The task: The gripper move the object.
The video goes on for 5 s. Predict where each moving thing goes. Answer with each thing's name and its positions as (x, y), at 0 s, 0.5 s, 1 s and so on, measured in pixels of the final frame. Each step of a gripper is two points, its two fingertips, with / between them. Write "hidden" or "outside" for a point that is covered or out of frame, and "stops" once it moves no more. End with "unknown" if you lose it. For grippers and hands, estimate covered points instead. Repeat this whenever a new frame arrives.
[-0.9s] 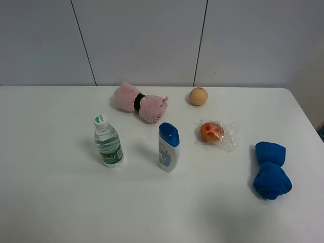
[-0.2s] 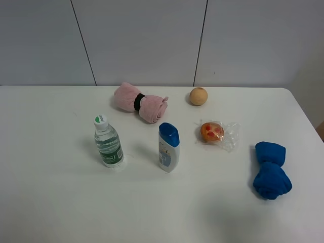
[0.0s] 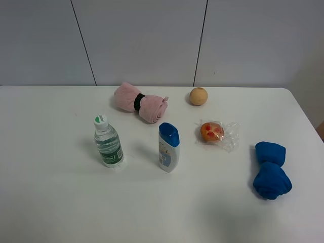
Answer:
plastic-wrapped pastry with red topping: (217, 134) (217, 134) (217, 134) (217, 134) (217, 134) (217, 134) (217, 134) (217, 134) (218, 135) (221, 111) (156, 51)
black robot gripper: outside outside (78, 64)/(63, 36) (183, 79)/(184, 55) (233, 114)/(243, 97) (232, 126)/(242, 113) (226, 136)/(236, 124) (224, 142)/(232, 131) (223, 148)/(229, 136) (230, 123)/(228, 108) (165, 58)/(169, 42)

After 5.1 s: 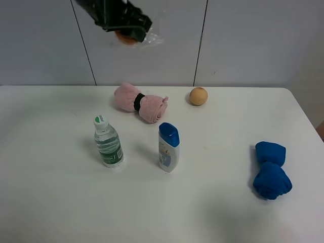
plastic-wrapped pastry with red topping: (134, 34) (90, 92) (89, 112) (92, 123) stops
black robot gripper: (142, 40)/(150, 24) (97, 95)/(104, 85) (96, 113)/(103, 103) (99, 121)/(106, 110) (101, 116)/(105, 102) (86, 92)/(82, 74) (45, 72)/(37, 50) outside outside outside outside

